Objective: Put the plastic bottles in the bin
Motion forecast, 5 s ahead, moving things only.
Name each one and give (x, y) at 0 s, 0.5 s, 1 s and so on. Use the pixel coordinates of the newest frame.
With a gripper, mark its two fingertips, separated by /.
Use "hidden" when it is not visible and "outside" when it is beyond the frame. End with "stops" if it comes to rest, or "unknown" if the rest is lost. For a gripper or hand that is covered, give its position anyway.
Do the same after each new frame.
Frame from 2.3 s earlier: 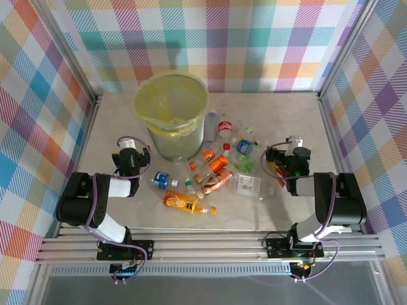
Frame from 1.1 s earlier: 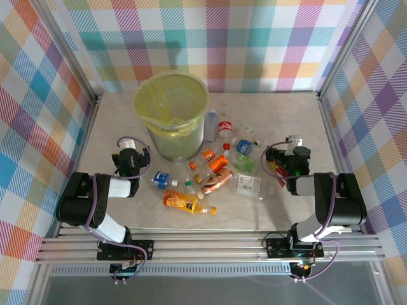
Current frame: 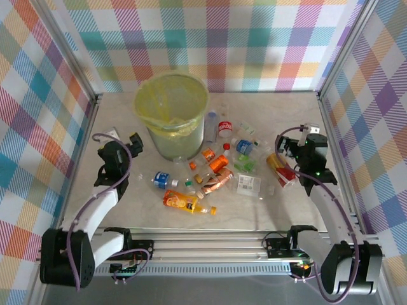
orange juice bottle with yellow cap: (188, 203) (188, 203) (188, 203) (188, 203) (187, 204) (187, 205) (185, 207) (181, 192) (184, 111) (171, 79) (167, 88)
robot's left gripper: (109, 145)/(131, 135) (109, 166)/(124, 150) (110, 183)/(124, 164) (107, 185)/(122, 166) (106, 188)/(121, 169) (105, 189)/(120, 169) (104, 189)/(120, 170) (103, 187)/(119, 168) (105, 183)/(121, 164) (109, 180)/(125, 162) (111, 180)/(127, 162)
robot's right gripper: (281, 137)/(305, 141) (256, 157)/(280, 156) (207, 198)/(224, 184) (187, 213)/(196, 196) (179, 212)/(185, 195) (179, 214)/(184, 196) (178, 211)/(180, 202) (171, 192)/(175, 182) (173, 112)/(181, 103) (163, 75)/(170, 69) (159, 87)/(166, 82)

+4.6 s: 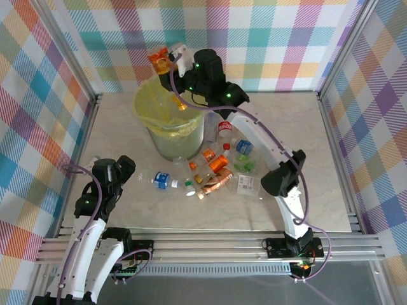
orange juice bottle with yellow cap: (167, 75) (167, 91) (166, 95) (166, 97) (167, 108) (166, 115) hidden hidden hidden hidden hidden
clear bottle with blue label: (158, 180) (158, 180) (158, 180) (158, 180) (158, 180) (158, 180) (158, 180) (158, 180) (158, 180) (157, 180) (152, 169)
robot's left gripper: (110, 180)/(125, 162) (112, 180)/(127, 162) (113, 179)/(128, 161) (113, 179)/(129, 161) (116, 184)/(130, 164) (120, 188)/(132, 168) (134, 190)/(146, 170) (144, 188)/(157, 170) (147, 188)/(160, 170) (145, 186)/(157, 171) (142, 182)/(151, 171)
robot's right gripper: (160, 74)/(167, 68) (160, 89)/(166, 84) (161, 93)/(166, 89) (162, 98)/(167, 93) (161, 99)/(171, 90) (158, 100)/(173, 86) (175, 77)/(197, 66) (235, 110)/(260, 111) (271, 132)/(294, 141) (270, 139)/(292, 148) (269, 143)/(291, 152)

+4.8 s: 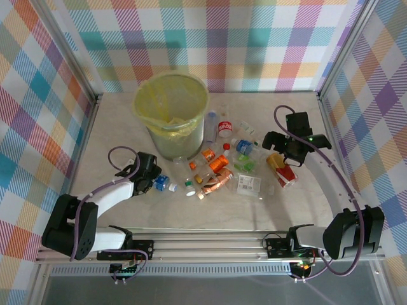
clear bottle with blue label: (157, 181) (145, 151) (132, 122) (146, 98) (171, 87) (173, 100) (173, 107) hidden hidden hidden hidden
robot's left gripper: (146, 182)/(155, 171) (131, 171)/(141, 161) (113, 132)/(127, 124) (146, 76)/(161, 75) (169, 76)/(182, 81) (173, 95)/(184, 101) (173, 103)/(184, 110) (167, 94)/(186, 104) (156, 74)/(180, 83) (151, 116)/(177, 118) (146, 169)/(168, 162)

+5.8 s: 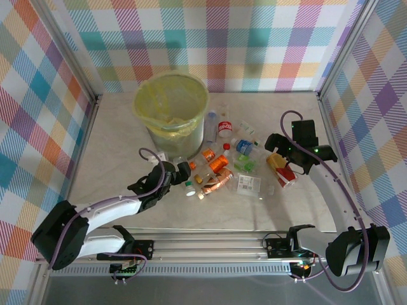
clear bottle with green neck label: (184, 175) (185, 175) (183, 176) (175, 178) (166, 177) (157, 177) (139, 147) (152, 95) (165, 90) (171, 99) (175, 105)
robot's left gripper: (165, 171)/(185, 165) (169, 172)/(189, 166) (168, 173)/(188, 167) (164, 176)/(183, 170) (166, 179)/(179, 174) (154, 177)/(166, 172) (131, 143)/(146, 139) (146, 84)/(161, 87) (165, 86)/(176, 92) (170, 100)/(179, 107) (169, 107)/(180, 115)
robot's right gripper: (272, 143)/(293, 154) (271, 143)/(293, 153) (271, 143)/(292, 153) (270, 142)/(291, 152) (269, 143)/(289, 153) (269, 143)/(289, 153) (269, 142)/(290, 153) (268, 143)/(289, 153) (268, 141)/(289, 151) (274, 147)/(296, 157) (280, 154)/(302, 163)

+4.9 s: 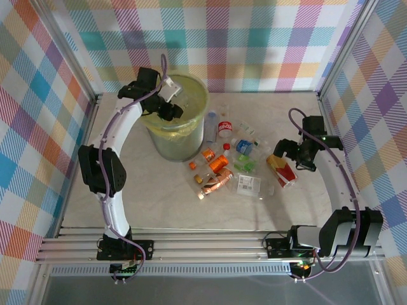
bottle with red and gold label: (280, 168) (280, 168) (280, 168) (280, 168) (281, 167) (283, 166) (283, 160) (280, 148) (251, 121) (226, 111) (219, 110)
robot's left gripper: (169, 106)/(179, 113) (166, 101)/(182, 113) (160, 89)/(178, 102) (152, 79)/(175, 91) (155, 81)/(178, 92) (156, 83)/(180, 91) (156, 83)/(180, 90) (156, 87)/(180, 88) (175, 94)/(196, 95) (204, 103)/(223, 106) (214, 104)/(231, 106)
robot's right gripper: (280, 153)/(302, 163) (279, 158)/(301, 167) (278, 164)/(300, 172) (277, 169)/(299, 176) (277, 169)/(297, 176) (273, 171)/(294, 179) (276, 170)/(290, 175) (275, 157)/(288, 162) (242, 130)/(254, 130) (218, 122)/(228, 118) (211, 122)/(220, 118)

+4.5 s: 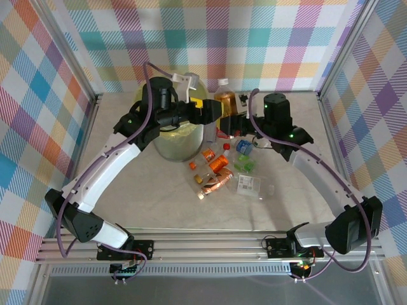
bottle with red and gold label: (226, 111) (219, 110) (211, 100) (196, 79) (181, 86) (168, 99) (167, 106) (177, 114) stops
robot's left gripper: (204, 103)/(223, 106) (214, 104)/(231, 106) (216, 102)/(226, 103) (195, 72)/(208, 76) (169, 67)/(182, 71) (163, 95)/(175, 98) (155, 103)/(175, 106) (151, 100)/(175, 103) (140, 96)/(167, 97) (172, 137)/(196, 144) (207, 175)/(222, 184)
robot's right gripper: (218, 122)/(227, 118) (211, 122)/(220, 118) (208, 123)/(223, 116) (223, 123)/(242, 118) (243, 128)/(267, 129) (254, 131)/(280, 136) (265, 137)/(290, 145) (264, 144)/(287, 153) (259, 155)/(282, 163) (260, 160)/(283, 168) (269, 158)/(291, 169)

